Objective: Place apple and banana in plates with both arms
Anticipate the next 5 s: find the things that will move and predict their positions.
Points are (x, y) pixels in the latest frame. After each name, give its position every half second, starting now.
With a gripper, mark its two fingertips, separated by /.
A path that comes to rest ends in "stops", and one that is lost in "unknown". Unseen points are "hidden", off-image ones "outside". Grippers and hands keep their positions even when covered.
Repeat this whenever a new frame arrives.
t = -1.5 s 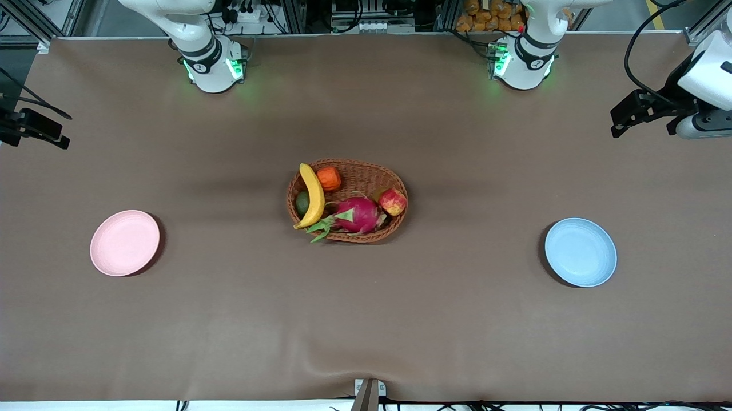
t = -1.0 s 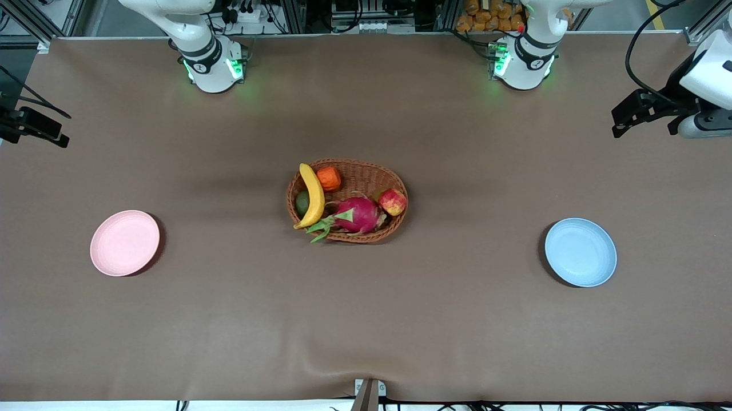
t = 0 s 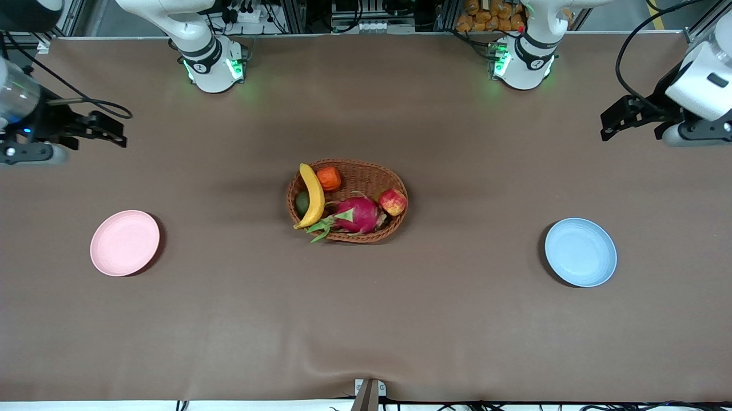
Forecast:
yellow banana: (312, 195) (312, 195) (312, 195) (312, 195) (312, 195) (312, 195) (310, 195) (295, 196) (244, 197) (158, 200) (108, 203)
robot's left gripper: (604, 138)/(653, 136) (576, 154)/(621, 155) (563, 151)/(608, 154) (539, 152)/(586, 158) (533, 156)/(578, 162) (510, 160)/(552, 166) (452, 187)/(489, 186) (398, 194)/(428, 182) (395, 207)/(420, 188) (391, 215)/(413, 195) (387, 218)/(409, 198)
robot's right gripper: (80, 146)/(124, 143) (141, 162)/(182, 154) (216, 175)/(251, 162) (266, 189)/(297, 175) (291, 201)/(320, 188) (300, 200)/(329, 190) (307, 201)/(328, 194) (297, 197)/(311, 193) (242, 195)/(259, 192) (153, 203)/(171, 203) (104, 209)/(120, 210)

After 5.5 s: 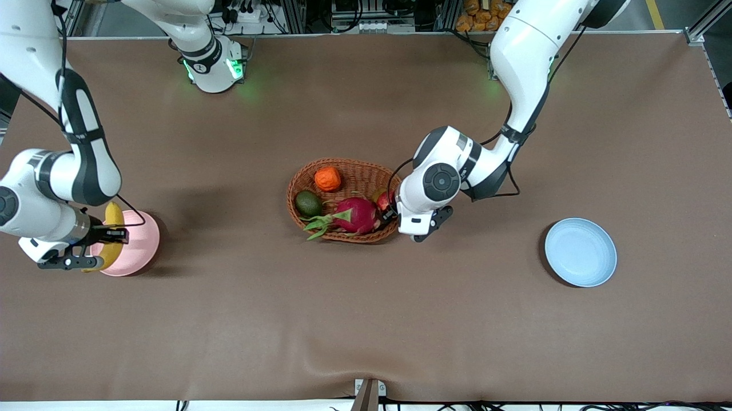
yellow banana: (111, 237) (130, 241) (138, 242) stops
red apple: (389, 203) (387, 202) (416, 199) (473, 209) (532, 224) (573, 228) (585, 231) (589, 236) (580, 243) (575, 256) (570, 262)
robot's left gripper: (384, 214)/(403, 198) (380, 211)/(397, 197) (405, 205)/(425, 190) (464, 219)/(486, 208) (523, 230)/(546, 226) (564, 229)/(585, 231) (579, 230)/(594, 235) (580, 236)/(590, 243) (583, 244)/(592, 254) (606, 252)/(621, 267) (617, 226)/(649, 236)
robot's right gripper: (109, 240)/(124, 240) (106, 244)/(130, 243) (107, 238)/(139, 236) (111, 224)/(144, 222) (136, 206)/(169, 204) (118, 189)/(154, 189) (53, 159)/(96, 161) (18, 139)/(68, 139) (13, 136)/(63, 137) (10, 136)/(63, 135) (4, 139)/(58, 139)

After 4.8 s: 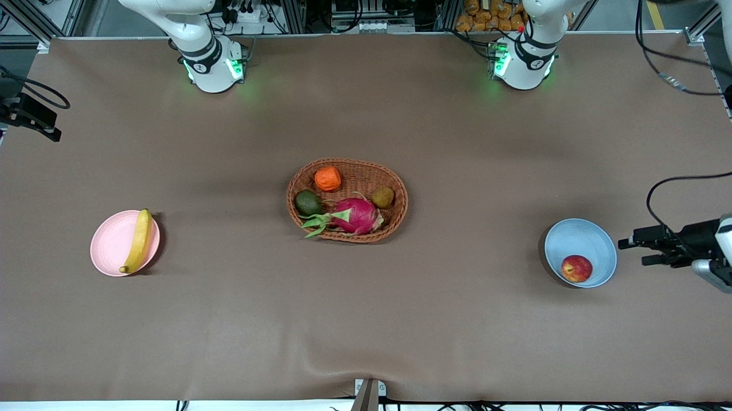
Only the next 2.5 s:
red apple: (576, 268) (564, 254) (563, 250) stops
robot's left gripper: (620, 246)/(642, 260) (584, 198)/(627, 201) (583, 162)/(632, 163) (599, 124)/(650, 124) (614, 113)/(665, 111) (624, 104)/(675, 101)
robot's right gripper: (3, 137)/(57, 137) (5, 140)/(60, 140) (17, 141)/(67, 141) stops

